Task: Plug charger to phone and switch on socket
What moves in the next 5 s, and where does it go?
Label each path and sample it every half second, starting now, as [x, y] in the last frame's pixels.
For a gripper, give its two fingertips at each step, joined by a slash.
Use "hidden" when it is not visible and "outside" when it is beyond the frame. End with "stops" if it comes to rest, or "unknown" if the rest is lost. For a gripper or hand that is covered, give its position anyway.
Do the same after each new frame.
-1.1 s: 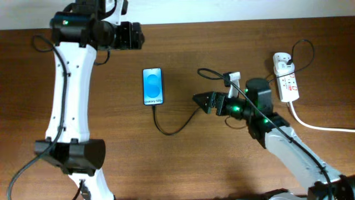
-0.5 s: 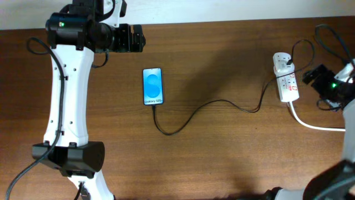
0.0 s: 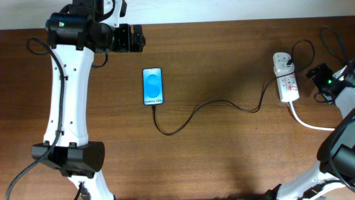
robot's right gripper: [309, 71]/[324, 89] [298, 71]/[317, 86] [292, 74]/[311, 88] [291, 74]/[310, 88] [291, 74]/[310, 88] [287, 78]/[305, 92] [262, 82]/[289, 86] [256, 97]/[288, 94] [257, 117]/[287, 117] [252, 119]/[281, 119] [252, 119]/[281, 119]

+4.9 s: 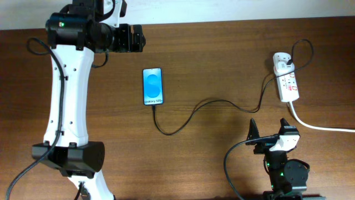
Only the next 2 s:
robot's left gripper: [116, 43]/[144, 42] [107, 73]/[135, 73] [103, 116]/[132, 119] [102, 124]/[131, 128] [101, 125]/[130, 129]

